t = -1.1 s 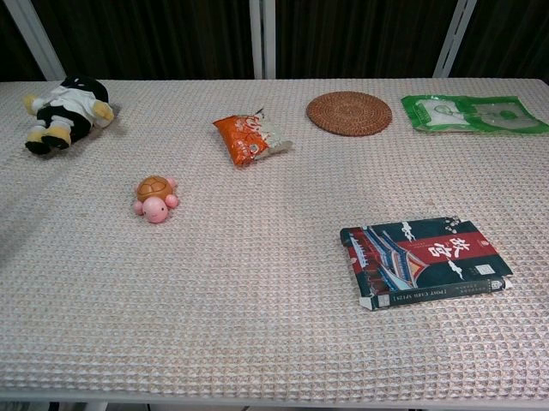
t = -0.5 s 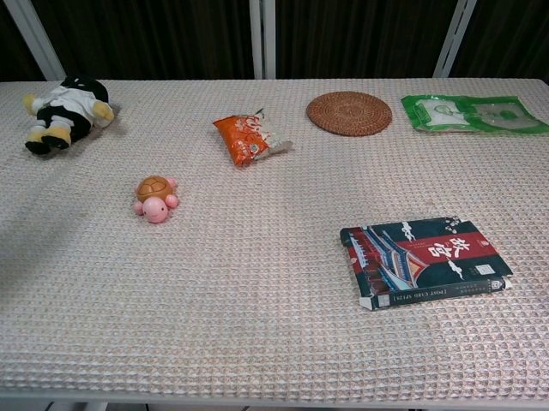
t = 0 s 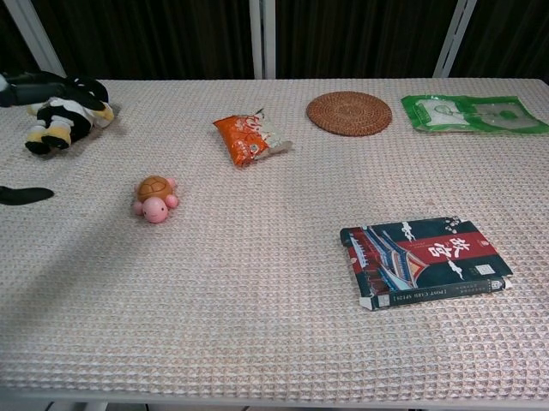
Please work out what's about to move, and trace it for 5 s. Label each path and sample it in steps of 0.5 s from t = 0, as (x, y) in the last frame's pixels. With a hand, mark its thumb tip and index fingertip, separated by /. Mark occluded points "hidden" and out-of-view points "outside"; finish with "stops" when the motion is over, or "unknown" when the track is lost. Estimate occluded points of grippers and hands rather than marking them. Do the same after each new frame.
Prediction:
left robot hand: (53, 193)/(105, 109) (129, 209)/(169, 152) (142, 213)/(174, 172) (145, 210)/(161, 188) (146, 208)/(175, 171) (148, 205)/(172, 179) (152, 204)/(163, 190) (152, 206)/(166, 184) (151, 207)/(167, 176) (151, 202)/(144, 184) (121, 199)/(134, 163)

